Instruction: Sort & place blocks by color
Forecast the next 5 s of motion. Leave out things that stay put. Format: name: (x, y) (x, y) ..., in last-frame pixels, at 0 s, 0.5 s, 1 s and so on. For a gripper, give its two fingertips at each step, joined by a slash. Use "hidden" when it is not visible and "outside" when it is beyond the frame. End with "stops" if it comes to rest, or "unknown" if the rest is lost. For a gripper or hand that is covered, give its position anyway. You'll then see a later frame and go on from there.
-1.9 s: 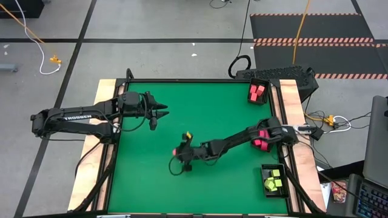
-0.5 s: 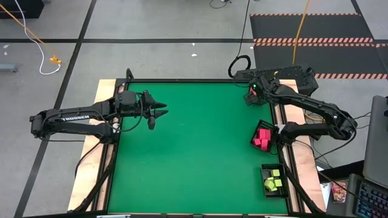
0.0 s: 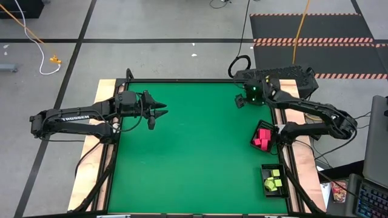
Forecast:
robot's left gripper: (167, 106)/(168, 111) (167, 105)/(168, 110) (166, 106)/(168, 111) (169, 110)/(169, 115) (169, 109)/(170, 115) (163, 109)/(163, 114) (153, 111)/(153, 116) (152, 113)/(152, 118) (153, 118)/(153, 123) stops
robot's right gripper: (236, 95)/(244, 90) (244, 101)/(251, 96) (237, 101)/(244, 96) (220, 123)/(221, 115) (223, 133)/(224, 123) (232, 128)/(234, 118) (246, 126)/(247, 117) (247, 127)/(248, 118) (247, 130)/(247, 121) (245, 129)/(245, 120) (243, 131)/(243, 122)

